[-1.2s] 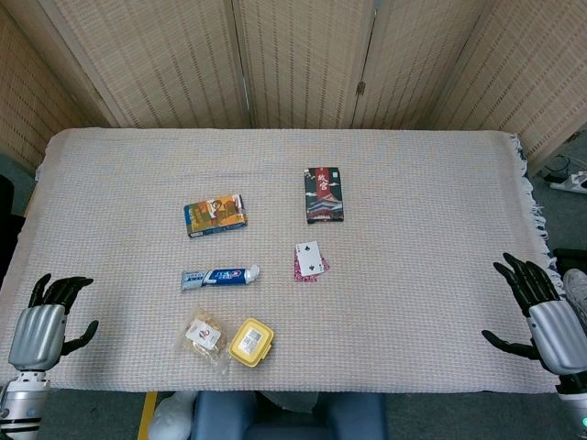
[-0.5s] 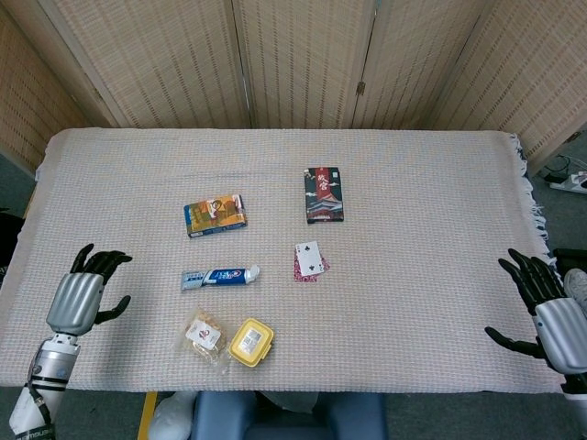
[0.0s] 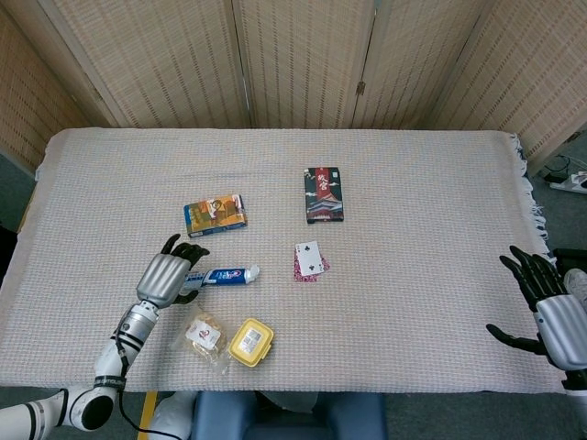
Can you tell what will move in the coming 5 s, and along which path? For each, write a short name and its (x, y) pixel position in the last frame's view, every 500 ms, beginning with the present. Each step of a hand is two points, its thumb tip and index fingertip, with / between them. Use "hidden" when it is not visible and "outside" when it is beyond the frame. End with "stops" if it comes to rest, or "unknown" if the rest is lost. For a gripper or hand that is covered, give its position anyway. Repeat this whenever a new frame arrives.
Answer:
blue toothpaste tube: (220, 278) (220, 278) (216, 277) (216, 276) (220, 273) (237, 275) (259, 287) (268, 292) stops
left robot hand: (196, 292)/(209, 252) (203, 286)/(214, 250) (198, 285)/(205, 254) (201, 285)/(207, 261) (205, 281)/(209, 261) (220, 285)/(221, 267) (241, 296)/(243, 278) (250, 301)/(252, 283) (248, 300)/(249, 283) stops
right robot hand: (487, 325)/(500, 257) (489, 324)/(503, 257) (488, 325)/(502, 256) (488, 325)/(502, 256) (482, 324)/(493, 256) (444, 324)/(439, 260) (376, 325)/(350, 274) (336, 329)/(306, 286) (333, 326)/(305, 285) (337, 323)/(311, 281) (323, 332)/(300, 274)

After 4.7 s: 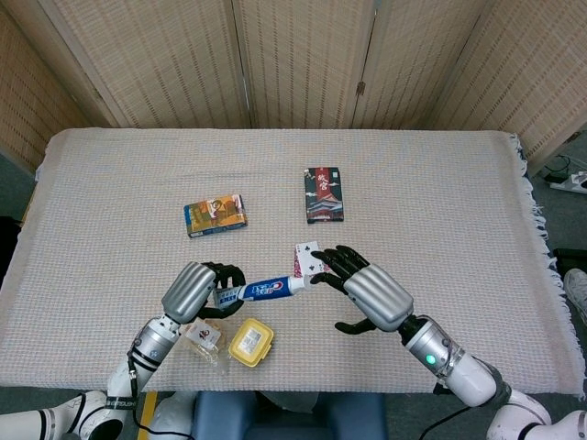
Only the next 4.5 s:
blue toothpaste tube: (260, 291) (267, 291) (270, 291) (269, 288) (269, 287) (262, 279) (242, 273) (218, 275) (207, 277) (205, 278)
left robot hand: (243, 300)/(244, 282) (249, 300)/(250, 283) (253, 300)/(254, 283) (255, 299)/(256, 280) (255, 297)/(257, 279) (250, 292)/(249, 273) (230, 285)/(229, 269) (206, 286)/(206, 270) (194, 286)/(195, 248) (144, 281)/(138, 235)
right robot hand: (335, 324)/(310, 280) (316, 338)/(294, 269) (297, 344)/(276, 264) (286, 339)/(267, 257) (286, 343)/(266, 258) (306, 328)/(294, 241) (341, 318)/(335, 230) (360, 319)/(355, 234) (375, 319)/(372, 236) (425, 312)/(426, 240)

